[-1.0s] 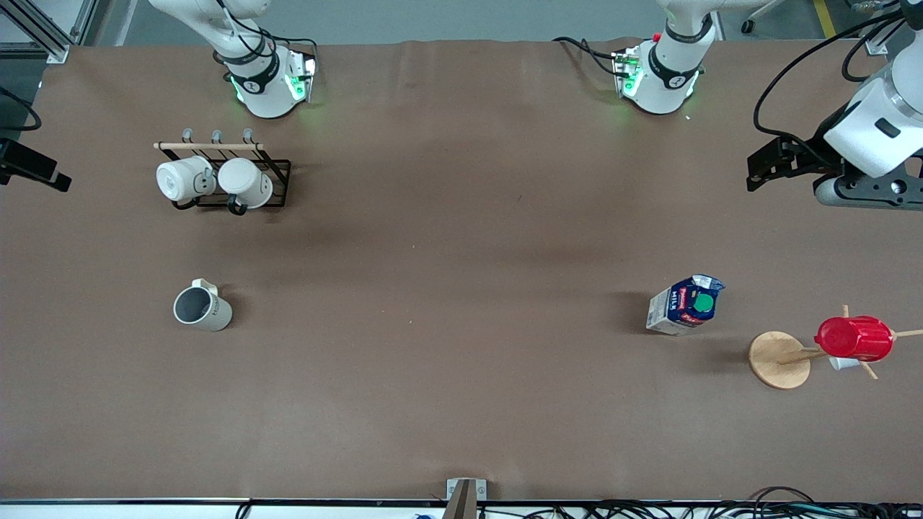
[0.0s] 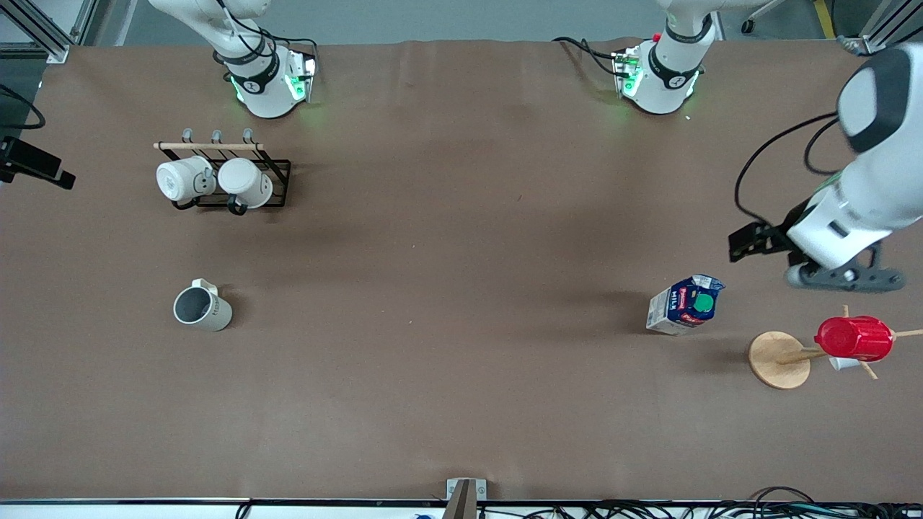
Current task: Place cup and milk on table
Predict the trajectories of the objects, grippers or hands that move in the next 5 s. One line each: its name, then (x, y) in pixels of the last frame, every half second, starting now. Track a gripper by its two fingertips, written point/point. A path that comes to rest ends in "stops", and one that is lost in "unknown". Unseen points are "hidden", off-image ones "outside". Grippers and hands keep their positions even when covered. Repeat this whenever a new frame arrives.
grey mug: (202, 306) (202, 306) (202, 306) (202, 306) (202, 306) (203, 306) (230, 303) (343, 284) (433, 274) (464, 280) (463, 284)
blue and white milk carton: (684, 306) (684, 306) (684, 306) (681, 304) (691, 300) (679, 295) (674, 294) (649, 289) (584, 280) (537, 281) (516, 286)
robot's left gripper: (733, 258)/(787, 261) (692, 291)/(739, 296) (678, 301)/(718, 306) (680, 304)/(698, 306) (695, 299)/(709, 300) (683, 294)/(699, 294) (678, 294)/(693, 293) (652, 289)/(667, 288) (579, 277)/(594, 275) (535, 271)/(549, 268) (510, 275)/(524, 274)
robot's right gripper: (17, 178)/(72, 184) (59, 220)/(109, 223) (136, 278)/(179, 278) (164, 301)/(205, 298) (161, 308)/(201, 304) (181, 312)/(197, 310) (209, 307)/(211, 307) (324, 284)/(327, 285) (416, 273)/(418, 273) (448, 280)/(450, 280) (439, 283)/(452, 284)

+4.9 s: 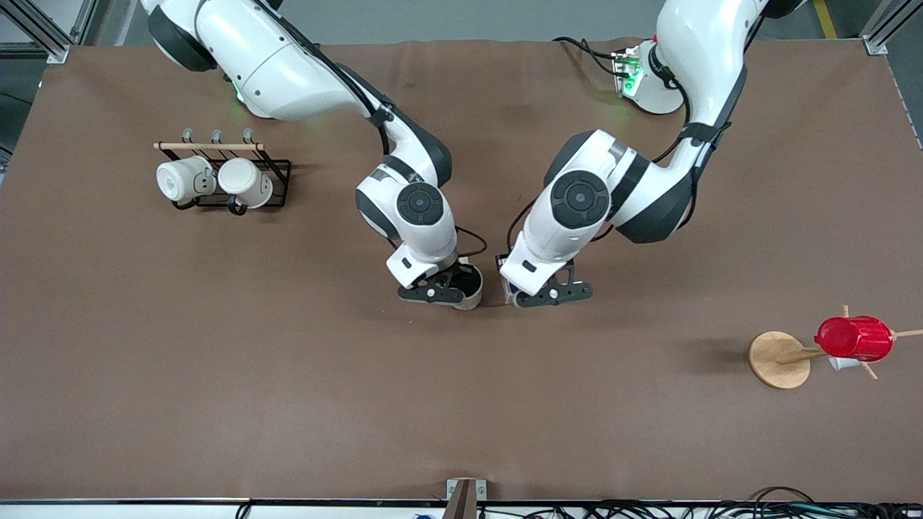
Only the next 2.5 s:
robot's left gripper: (516, 273)/(530, 271) (506, 280)/(521, 279) (495, 284)/(517, 282) (507, 301)/(550, 294) (645, 294)/(700, 284) (725, 232)/(785, 231)
robot's right gripper: (444, 283)/(448, 283) (422, 282)/(454, 285) (309, 272)/(352, 283) (143, 233)/(193, 250) (6, 183)/(63, 195) (10, 182)/(67, 192)

